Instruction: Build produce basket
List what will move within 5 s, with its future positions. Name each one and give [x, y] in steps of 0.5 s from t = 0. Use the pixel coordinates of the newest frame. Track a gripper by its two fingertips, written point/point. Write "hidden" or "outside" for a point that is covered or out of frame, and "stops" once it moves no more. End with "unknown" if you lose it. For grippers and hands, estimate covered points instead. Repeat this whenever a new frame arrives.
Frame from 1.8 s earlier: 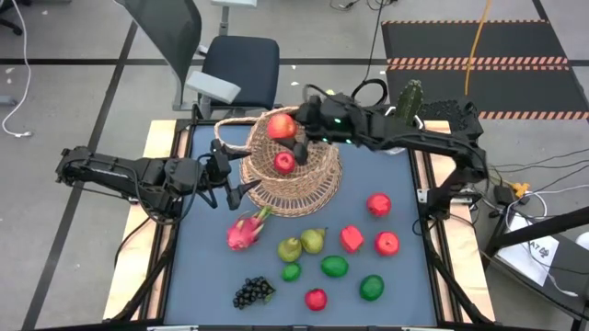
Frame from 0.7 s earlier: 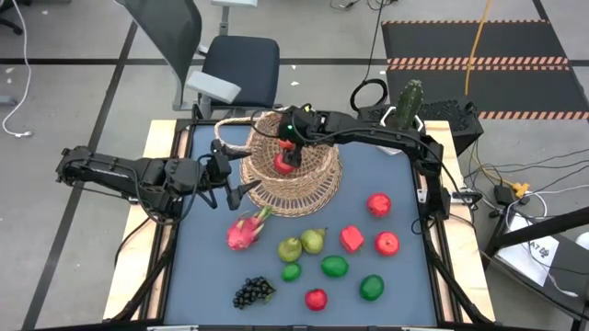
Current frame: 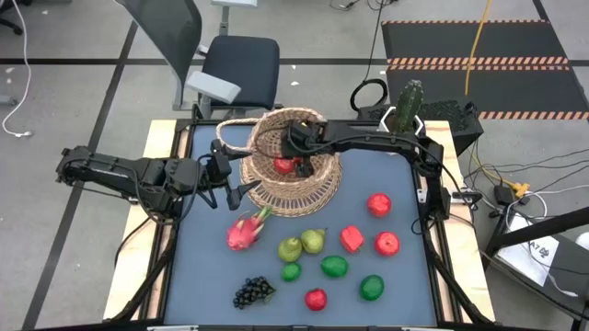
red-yellow apple: [296, 154] [294, 156] [294, 155] [296, 154] [297, 154] [298, 155] [299, 156] [302, 158] [306, 161] stops
robot's right gripper: [294, 161]/[294, 141] [290, 169]/[286, 149] [289, 166]/[290, 146] [295, 163]/[297, 144] [295, 164]/[297, 145] [296, 165]/[298, 145] [297, 167]/[298, 147] [296, 168]/[297, 148] [296, 168]/[296, 145] [291, 164]/[292, 137] [322, 171]/[328, 142]

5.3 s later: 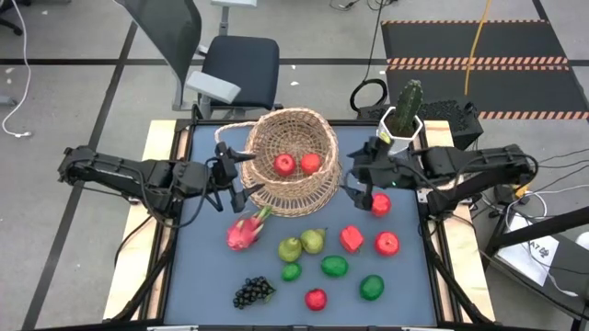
robot's right gripper: [341, 185]/[349, 158] [357, 201]/[364, 175] [367, 214]/[370, 189] [366, 224]/[363, 200] [369, 222]/[363, 205] [371, 215]/[366, 206] [371, 212]/[368, 208] [373, 213]/[370, 209] [373, 214]/[372, 213] [371, 210]/[371, 210] [368, 207]/[367, 205]

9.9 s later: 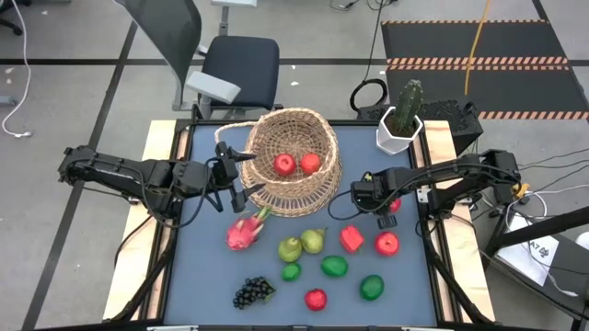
red pomegranate: [389, 201] hidden hidden hidden hidden [323, 200] [316, 194] [308, 188] [306, 188] [304, 188] [301, 188]
robot's left gripper: [257, 157]/[266, 183] [257, 157]/[266, 183] [257, 157]/[266, 183] [258, 156]/[265, 184] [281, 176]/[283, 206] [287, 173]/[291, 204] [289, 186]/[289, 218] [292, 180]/[294, 211] [293, 173]/[298, 204] stops
robot's right gripper: [376, 206]/[375, 204] [373, 204]/[373, 204] [361, 201]/[361, 201] [346, 203]/[346, 203] [329, 205]/[329, 205] [317, 203]/[317, 203] [314, 192]/[314, 192] [312, 188]/[312, 188] [308, 189]/[308, 189] stops

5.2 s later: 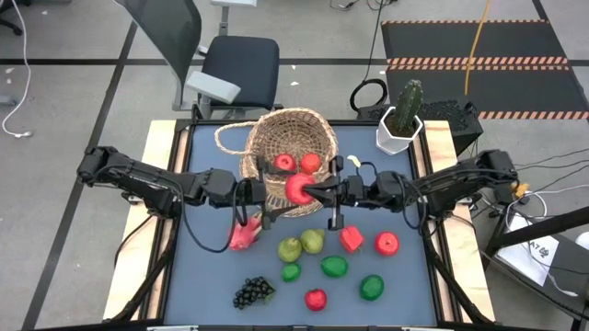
red pomegranate: [300, 188] [299, 193] [300, 193] [300, 192] [300, 191] [300, 189] [297, 166] [294, 142] [295, 131] [295, 134] [295, 136]
robot's left gripper: [297, 174]/[299, 206] [298, 181]/[297, 213] [298, 180]/[298, 210] [299, 180]/[298, 209] [299, 181]/[298, 209] [298, 176]/[299, 205] [291, 152]/[298, 180] [284, 122]/[294, 148] [293, 123]/[300, 147] stops
robot's right gripper: [302, 187]/[302, 187] [300, 189]/[300, 189] [301, 189]/[301, 189] [301, 189]/[301, 188] [302, 192]/[302, 182] [316, 187]/[318, 171] [338, 204]/[338, 189] [346, 201]/[346, 187] stops

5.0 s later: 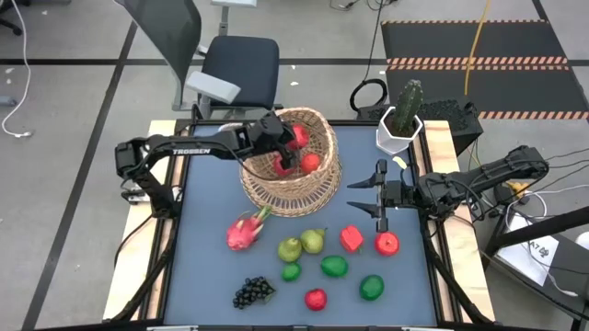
red pomegranate: [295, 136] [301, 143] [303, 146] [303, 145] [302, 144] [300, 139] [297, 132] [296, 129] [302, 132] [310, 139] [315, 143]
robot's left gripper: [291, 128]/[300, 148] [299, 133]/[304, 156] [301, 138]/[305, 160] [298, 135]/[306, 155] [297, 135]/[305, 154] [296, 135]/[305, 155] [297, 134]/[306, 156] [292, 130]/[302, 156] [263, 142]/[273, 170] [250, 147]/[261, 174] [251, 155]/[260, 183]
robot's right gripper: [347, 201]/[347, 187] [347, 202]/[347, 188] [347, 202]/[347, 188] [347, 202]/[347, 188] [347, 202]/[347, 188] [347, 202]/[347, 188] [347, 202]/[347, 188] [347, 202]/[347, 188] [347, 200]/[348, 186] [346, 222]/[346, 208] [368, 246]/[366, 235]

